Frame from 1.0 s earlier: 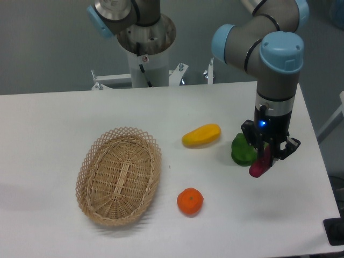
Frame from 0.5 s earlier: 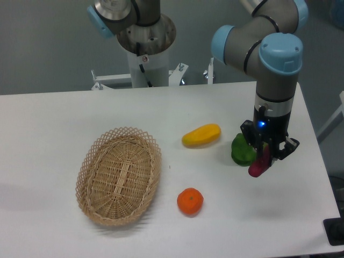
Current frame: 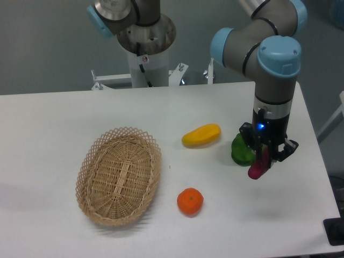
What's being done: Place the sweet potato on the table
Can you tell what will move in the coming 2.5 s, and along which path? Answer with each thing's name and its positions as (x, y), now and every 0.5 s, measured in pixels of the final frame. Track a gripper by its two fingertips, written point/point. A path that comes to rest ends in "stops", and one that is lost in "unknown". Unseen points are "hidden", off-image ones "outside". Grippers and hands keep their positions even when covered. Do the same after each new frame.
purple sweet potato: (260, 163) (254, 188) (247, 202) (242, 204) stops
gripper: (267, 165)/(259, 161) (263, 190)/(254, 187) (254, 204)/(246, 200) (247, 205)/(240, 202) (250, 207)/(237, 200) (265, 203)/(235, 191)

